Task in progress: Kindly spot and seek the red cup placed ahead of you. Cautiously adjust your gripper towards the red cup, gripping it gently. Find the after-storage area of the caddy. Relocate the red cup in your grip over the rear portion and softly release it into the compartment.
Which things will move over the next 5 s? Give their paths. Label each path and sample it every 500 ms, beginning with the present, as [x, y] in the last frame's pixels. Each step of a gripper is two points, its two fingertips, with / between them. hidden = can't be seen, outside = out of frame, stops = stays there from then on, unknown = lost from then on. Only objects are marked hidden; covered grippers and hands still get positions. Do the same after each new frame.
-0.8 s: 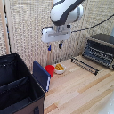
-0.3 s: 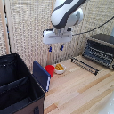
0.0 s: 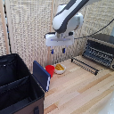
red cup: [50, 71] [50, 71] [50, 71] [50, 71] [52, 73] [54, 70] [55, 62] [55, 53] [48, 45] [40, 36] [30, 30]
gripper: [64, 53]/[54, 53] [64, 59]/[54, 59] [63, 66]/[53, 67] [64, 72]/[54, 72] [61, 74]/[55, 74] [58, 73]/[58, 73] [61, 63]/[61, 63] [61, 53]/[61, 53] [54, 44]/[53, 44] [46, 35]/[45, 35] [36, 30]/[35, 30]

